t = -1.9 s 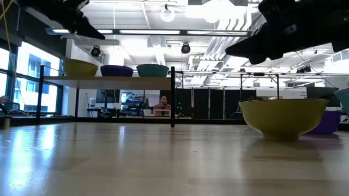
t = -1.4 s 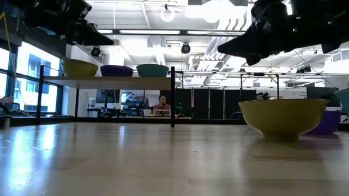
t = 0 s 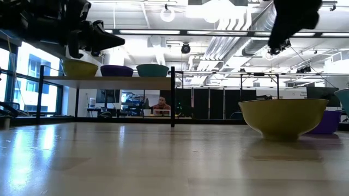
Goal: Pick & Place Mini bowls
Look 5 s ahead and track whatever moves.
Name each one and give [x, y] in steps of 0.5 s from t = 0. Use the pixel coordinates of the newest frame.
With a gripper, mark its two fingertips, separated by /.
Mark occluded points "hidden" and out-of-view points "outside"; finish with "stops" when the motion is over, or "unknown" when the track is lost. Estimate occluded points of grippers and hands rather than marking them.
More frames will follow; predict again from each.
teal footed bowl: hidden hidden hidden hidden hidden hidden [228, 89] [187, 101] [155, 110] [144, 115] [142, 116]
robot's left gripper: [124, 41]/[124, 41] [124, 38]/[124, 38] [124, 41]/[124, 41] [124, 43]/[124, 43] [124, 43]/[124, 43] [124, 43]/[124, 43] [124, 43]/[124, 43] [124, 43]/[124, 43] [122, 52]/[122, 52] stops
robot's right gripper: [270, 47]/[272, 49] [268, 60]/[274, 61] [242, 71]/[249, 71] [248, 99]/[254, 97] [253, 119]/[260, 116] [256, 121]/[257, 121] [219, 88]/[219, 88] [177, 88]/[178, 88] [146, 109]/[146, 109] [137, 105]/[140, 103] [148, 79]/[148, 79]

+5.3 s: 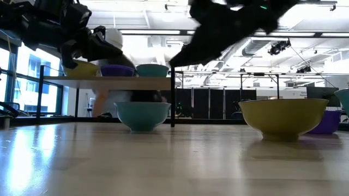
robot's left gripper: [121, 52]/[121, 52] [119, 56]/[119, 56] [128, 66]/[128, 66] [121, 72]/[118, 73] [127, 86]/[117, 87] [134, 95]/[127, 95] [136, 101]/[130, 101] [136, 101]/[131, 103] [138, 101]/[131, 102] [142, 92]/[134, 92] [141, 107]/[131, 110]
robot's right gripper: [170, 63]/[170, 63] [219, 48]/[219, 49] [228, 60]/[228, 60] stops

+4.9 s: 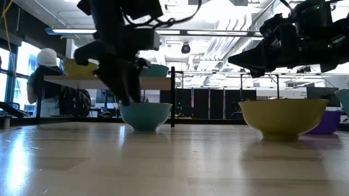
teal footed bowl: [145, 116] [145, 116] [142, 96] [140, 76] [147, 39] [150, 31] [152, 50] [156, 58] [154, 66] stops
robot's left gripper: [138, 103]/[128, 105] [137, 113]/[131, 115] [128, 109]/[127, 109] [130, 71]/[130, 71] [152, 19]/[151, 18] [148, 27]/[148, 27] [149, 48]/[149, 48] [152, 55]/[151, 55] [150, 64]/[150, 64] [150, 64]/[149, 64] [148, 60]/[146, 60]

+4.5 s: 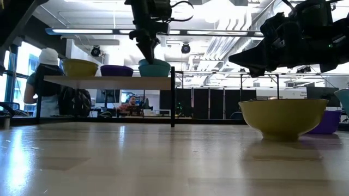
robot's left gripper: [150, 64]/[149, 64] [148, 60]/[146, 60] [149, 60]/[146, 60] [149, 57]/[145, 57] [150, 56]/[148, 56] [150, 58]/[150, 58] [149, 62]/[149, 62] [164, 60]/[164, 60] [162, 44]/[162, 44] [159, 42]/[159, 42] [150, 51]/[150, 51]
robot's right gripper: [229, 59]/[229, 59] [229, 59]/[229, 59] [229, 59]/[229, 59] [229, 59]/[229, 59] [229, 60]/[229, 60] [229, 60]/[229, 60] [229, 60]/[229, 60] [229, 59]/[229, 60] [229, 59]/[229, 59] [228, 60]/[228, 60] [232, 66]/[232, 66]

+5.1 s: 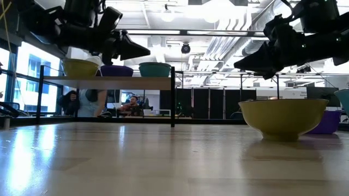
purple plastic bowl: [321, 122] [321, 122] [321, 122] [321, 122] [321, 122] [321, 122] [320, 122] hidden [161, 106] [157, 110] [150, 117]
robot's left gripper: [150, 52]/[150, 52] [141, 57]/[141, 57] [140, 58]/[140, 58] [140, 60]/[140, 60] [140, 61]/[140, 61] [139, 63]/[139, 63] [139, 63]/[139, 63] [136, 64]/[136, 64] [136, 65]/[136, 65] [135, 67]/[135, 67] [136, 70]/[136, 70]
robot's right gripper: [234, 65]/[234, 65] [240, 73]/[240, 74] [266, 80]/[266, 81] [288, 94]/[287, 96] [299, 95]/[296, 96] [317, 117]/[312, 113] [311, 124]/[311, 123] [278, 97]/[278, 97] [187, 88]/[187, 88] [162, 111]/[161, 111] [167, 81]/[165, 79]

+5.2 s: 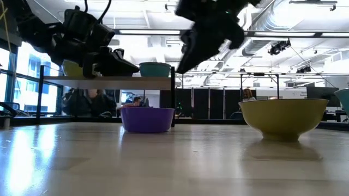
purple plastic bowl: [147, 119] [147, 119] [147, 119] [147, 119] [147, 119] [147, 119] [147, 119] [148, 119] [144, 91] [134, 64] [123, 40]
robot's left gripper: [138, 69]/[138, 69] [142, 72]/[142, 72] [128, 72]/[126, 71] [138, 87]/[132, 86] [142, 98]/[137, 97] [146, 107]/[144, 107] [146, 114]/[144, 114] [143, 114]/[142, 115] [133, 87]/[133, 87] [128, 35]/[127, 35] [121, 25]/[121, 24]
robot's right gripper: [181, 72]/[179, 72] [215, 63]/[214, 63] [231, 61]/[231, 61] stops

